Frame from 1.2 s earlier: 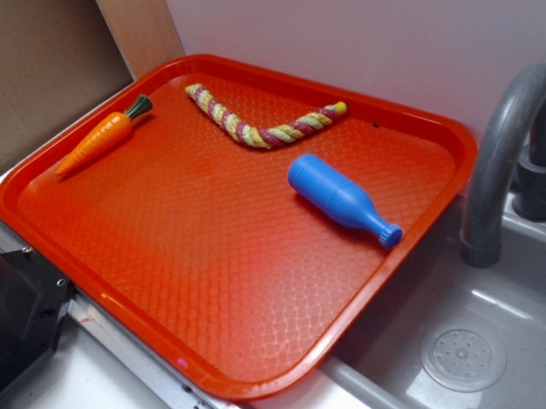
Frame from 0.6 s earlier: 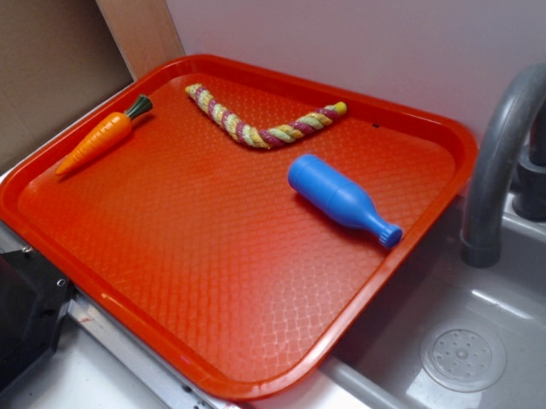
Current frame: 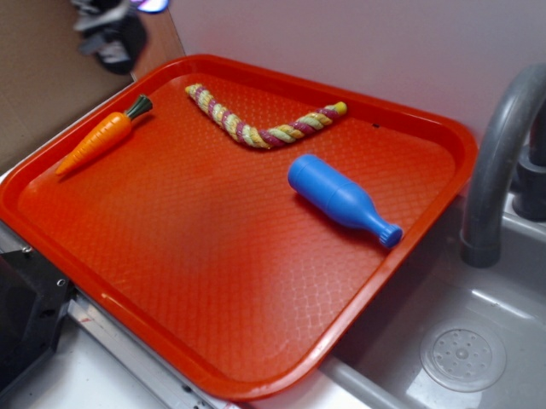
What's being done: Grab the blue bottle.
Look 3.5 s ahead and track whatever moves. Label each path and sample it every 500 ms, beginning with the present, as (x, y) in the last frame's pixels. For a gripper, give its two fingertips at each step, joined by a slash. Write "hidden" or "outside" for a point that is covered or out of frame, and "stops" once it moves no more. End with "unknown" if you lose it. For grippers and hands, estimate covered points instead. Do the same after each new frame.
blue plastic bottle: (340, 198) (340, 198) (340, 198) (337, 201) (336, 205) (297, 162) (233, 88) (119, 26)
robot's right gripper: (175, 4)/(154, 50) (287, 39)/(236, 85) (329, 109)/(275, 150) (350, 166)/(300, 205) (356, 188)/(312, 226) (349, 197)/(313, 233) (242, 77)/(234, 120) (89, 20)/(107, 46)

